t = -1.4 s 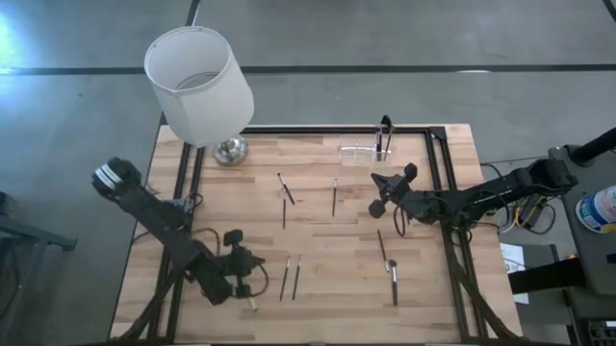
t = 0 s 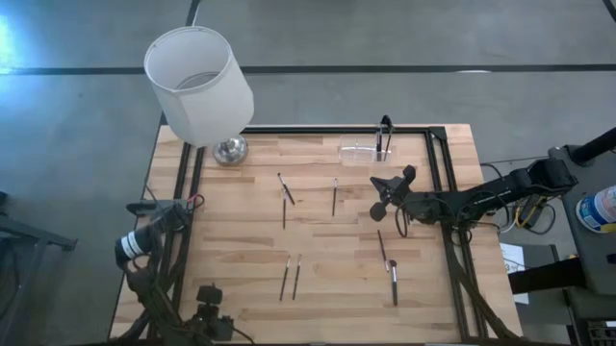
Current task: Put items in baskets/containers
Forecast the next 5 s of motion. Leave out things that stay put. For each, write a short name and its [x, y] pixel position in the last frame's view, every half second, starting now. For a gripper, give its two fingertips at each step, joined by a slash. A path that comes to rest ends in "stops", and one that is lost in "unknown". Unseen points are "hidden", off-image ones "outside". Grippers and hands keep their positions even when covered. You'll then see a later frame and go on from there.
thin black makeup brush: hidden hidden hidden [227, 296] [228, 296] hidden hidden hidden [239, 274] stops
robot's left gripper: [212, 310]/[210, 316] [215, 315]/[215, 315] [241, 305]/[241, 305] [239, 285]/[239, 285] [242, 288]/[243, 296] [242, 285]/[244, 294] [241, 286]/[243, 294] [242, 289]/[242, 289] [248, 278]/[248, 278] [248, 272]/[248, 272] [244, 276]/[244, 283]

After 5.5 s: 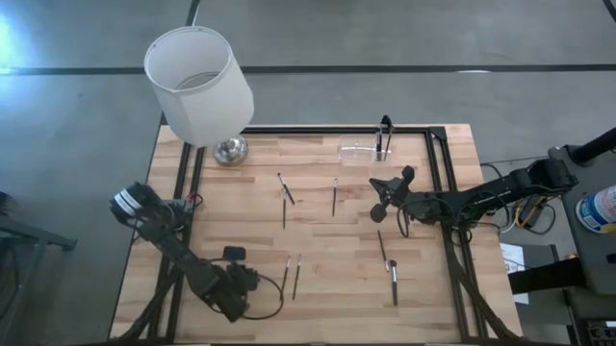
thin black makeup brush: hidden hidden hidden [284, 293] [280, 301] [284, 300] [281, 294] [278, 284] [278, 277] [278, 273] [279, 272]
slim silver-tipped makeup brush: [285, 279] [286, 279] [287, 279] [296, 279] [300, 280] [301, 280] [301, 277] [300, 275] hidden hidden hidden
slim silver-tipped makeup brush: [296, 278] [296, 278] [296, 278] [297, 278] [305, 278] [307, 278] [309, 277] [311, 277] hidden hidden hidden
robot's left gripper: [246, 276]/[246, 282] [246, 280]/[246, 281] [258, 274]/[258, 274] [274, 256]/[274, 256] [277, 284]/[277, 286] [286, 303]/[285, 308] [284, 298]/[283, 298] [282, 285]/[282, 285] [282, 277]/[282, 278] stops
robot's right gripper: [369, 180]/[369, 180] [369, 180]/[369, 180] [367, 182]/[367, 182] [347, 197]/[347, 197] [324, 217]/[324, 216] [321, 222]/[321, 221] [321, 222]/[321, 221] [317, 249]/[317, 248] [299, 273]/[298, 268] [298, 286]/[297, 277] [298, 284]/[298, 276]

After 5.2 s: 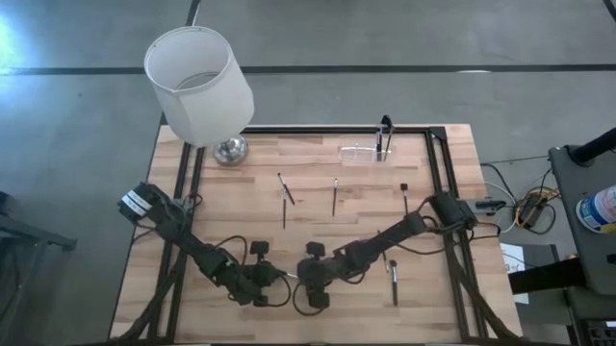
thin black makeup brush: [279, 272] [280, 272] [281, 275] [279, 275] [276, 275] [279, 269] [286, 260] [296, 244] [302, 237] [305, 237] [330, 195]
robot's left gripper: [284, 274]/[284, 274] [285, 274]/[285, 274] [282, 272]/[282, 274] [278, 269]/[278, 277] [277, 273]/[277, 279] [276, 272]/[276, 273] [287, 262]/[287, 263] [302, 237]/[302, 239] [305, 238]/[305, 240] [305, 234]/[305, 238] [287, 218]/[288, 226]
robot's right gripper: [299, 283]/[299, 276] [300, 280]/[300, 276] [301, 277]/[301, 276] [298, 276]/[298, 276] [296, 276]/[296, 275] [298, 272]/[298, 270] [316, 248]/[316, 244] [317, 240]/[316, 235] [306, 246]/[305, 236] [305, 241]/[305, 239] [320, 216]/[320, 215]

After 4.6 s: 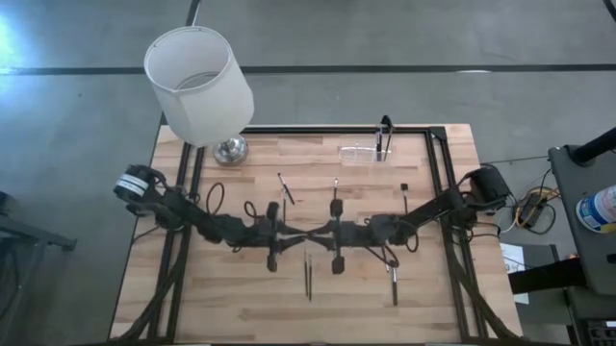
thin black makeup brush: [305, 236] [337, 185] hidden [361, 139] stops
robot's left gripper: [304, 230]/[305, 236] [281, 216]/[282, 225] [274, 214]/[274, 222] [274, 214]/[274, 222] [274, 215]/[274, 223] [274, 215]/[274, 223] [274, 215]/[274, 223] [274, 217]/[275, 222] stops
robot's right gripper: [306, 239]/[305, 238] [326, 201]/[327, 200] [367, 129]/[367, 128] [362, 132]/[362, 132] [355, 131]/[356, 130] [358, 132]/[359, 132] [356, 129]/[361, 128] [362, 146]/[363, 145] [371, 188]/[371, 188] [404, 193]/[404, 193] [403, 191]/[407, 190]

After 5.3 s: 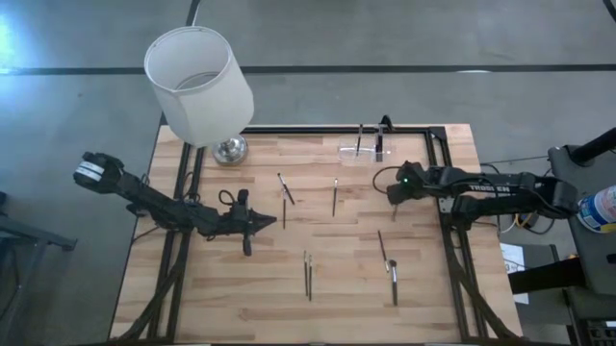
wide-headed black makeup brush: [398, 201] [389, 197] [386, 192] [379, 189] [377, 186] [371, 180] stops
robot's right gripper: [401, 193]/[404, 192] [397, 189]/[401, 188] [394, 188]/[401, 187] [389, 177]/[396, 176] [384, 179]/[392, 179] [376, 173]/[384, 174] [373, 173]/[380, 172] [377, 178]/[379, 177] [383, 185]/[387, 181] [383, 191]/[386, 186] [380, 190]/[380, 190]

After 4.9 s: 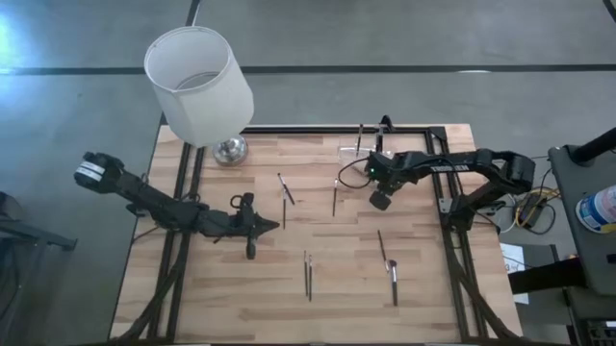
wide-headed black makeup brush: [372, 178] [359, 198] [336, 226] [327, 244] [325, 248] [322, 250] [321, 251] [316, 250] [308, 234] [300, 219] [296, 216]
robot's left gripper: [279, 224]/[279, 224] [299, 230]/[299, 230] [318, 232]/[318, 235] [314, 231]/[314, 236] [308, 238]/[308, 239] [310, 247]/[309, 250] [308, 251]/[308, 252] [306, 248]/[306, 248] [293, 229]/[293, 229] [300, 216]/[300, 216] [301, 217]/[301, 217]
robot's right gripper: [382, 188]/[382, 188] [372, 208]/[372, 208] [357, 236]/[357, 236] [342, 248]/[342, 247] [340, 249]/[340, 249] [340, 252]/[340, 251] [340, 252]/[340, 252] [342, 237]/[342, 233] [333, 217]/[333, 217] [318, 219]/[318, 210] [312, 214]/[313, 204]

